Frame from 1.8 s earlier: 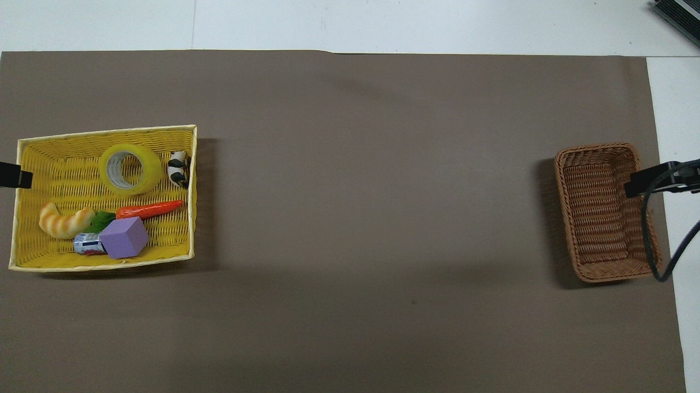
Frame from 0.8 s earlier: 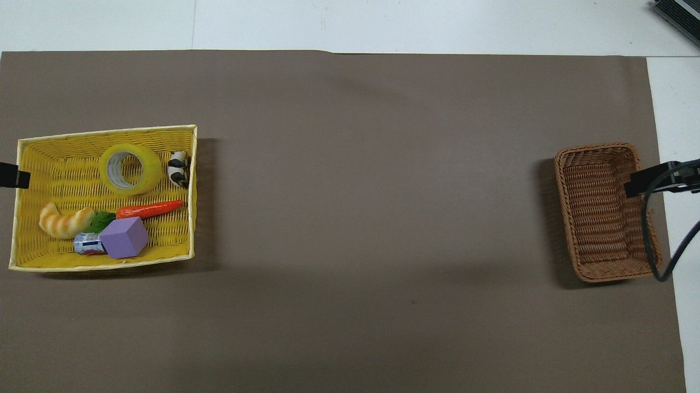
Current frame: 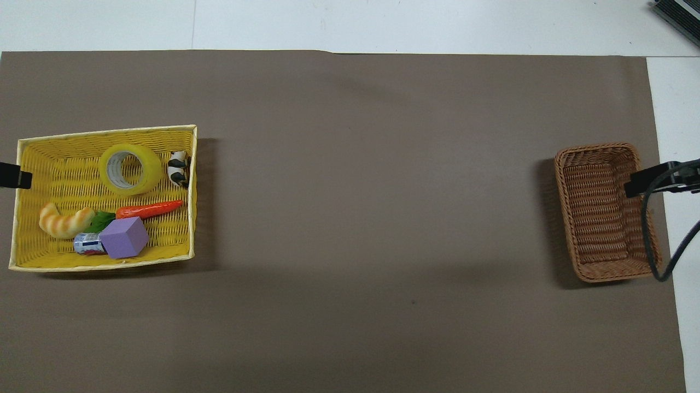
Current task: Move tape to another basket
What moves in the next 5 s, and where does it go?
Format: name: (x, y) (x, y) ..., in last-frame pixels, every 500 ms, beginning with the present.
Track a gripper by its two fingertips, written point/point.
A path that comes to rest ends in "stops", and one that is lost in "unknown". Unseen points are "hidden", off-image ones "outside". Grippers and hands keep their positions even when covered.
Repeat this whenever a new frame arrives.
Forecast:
yellow tape roll: (130, 169) (130, 169) (130, 169) (130, 169) (130, 169) (130, 169) (130, 168) (133, 160) (138, 152) (161, 144) (209, 145)
robot's left gripper: (22, 179)/outside (32, 168)/outside (69, 152)/(11, 149) (93, 147)/(41, 145) (116, 152)/(70, 150) (127, 160)/(84, 159) (125, 161)/(84, 161) (123, 168)/(109, 168) (113, 150)/(103, 149) (140, 143)/(130, 144) (189, 145)/(180, 147)
robot's right gripper: (691, 185)/(631, 189) (691, 185)/(631, 189) (691, 185)/(631, 189) (691, 185)/(631, 189) (691, 185)/(631, 189) (691, 185)/(631, 189) (691, 185)/(631, 189) (691, 185)/(631, 189) (688, 185)/(628, 190) (646, 190)/(594, 194) (532, 180)/(490, 184)

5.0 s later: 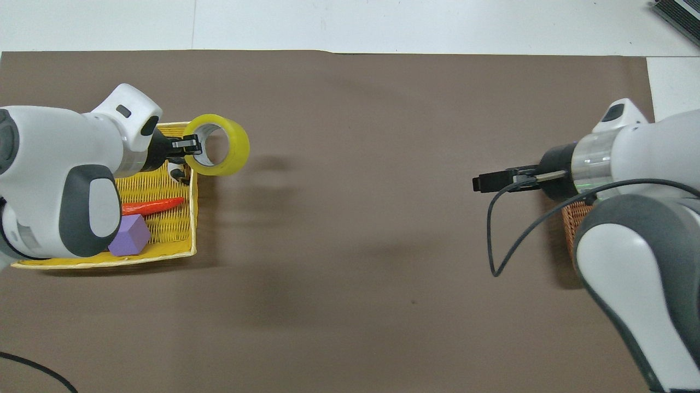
yellow tape roll: (215, 145) (273, 154) (314, 166) (345, 171) (349, 168) (349, 168) (351, 175) (369, 179) (424, 171) (471, 168) (517, 174)
robot's left gripper: (195, 146)/(186, 148) (256, 156)/(247, 158) (298, 170)/(290, 172) (328, 175)/(320, 178) (332, 172)/(323, 175) (331, 170)/(322, 173) (333, 166)/(315, 173) (319, 157)/(281, 173) (261, 149)/(217, 152) (166, 133)/(115, 124) (104, 143)/(44, 131)
robot's right gripper: (521, 179)/(479, 184) (445, 175)/(405, 177) (397, 169)/(356, 169) (379, 164)/(338, 163) (375, 163)/(346, 159) (361, 162)/(358, 161) (360, 173)/(359, 173) (381, 178)/(380, 178) (433, 171)/(433, 171) (478, 168)/(478, 167) (525, 174)/(524, 174)

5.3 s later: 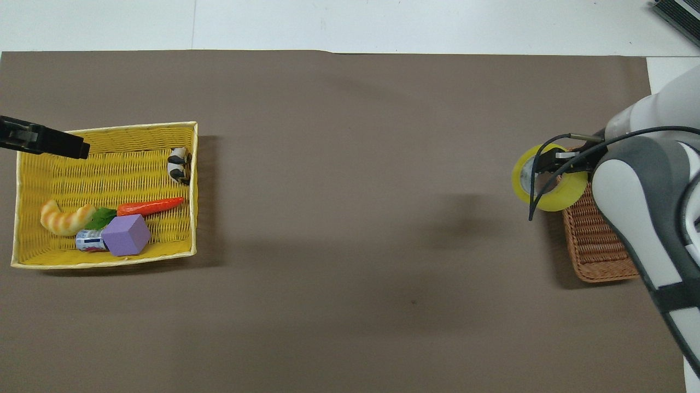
yellow tape roll: (549, 178) (618, 205) (619, 220) (616, 226) (614, 227) (613, 227) (608, 232) stops
robot's right gripper: (560, 177)/(560, 177) (630, 203)/(630, 203) (631, 220)/(630, 220) (633, 230)/(610, 229) (650, 227)/(607, 224) (660, 220)/(615, 217) (667, 176)/(617, 177) (628, 160)/(575, 160) (634, 164)/(579, 161) (644, 168)/(587, 165) (654, 189)/(592, 190)

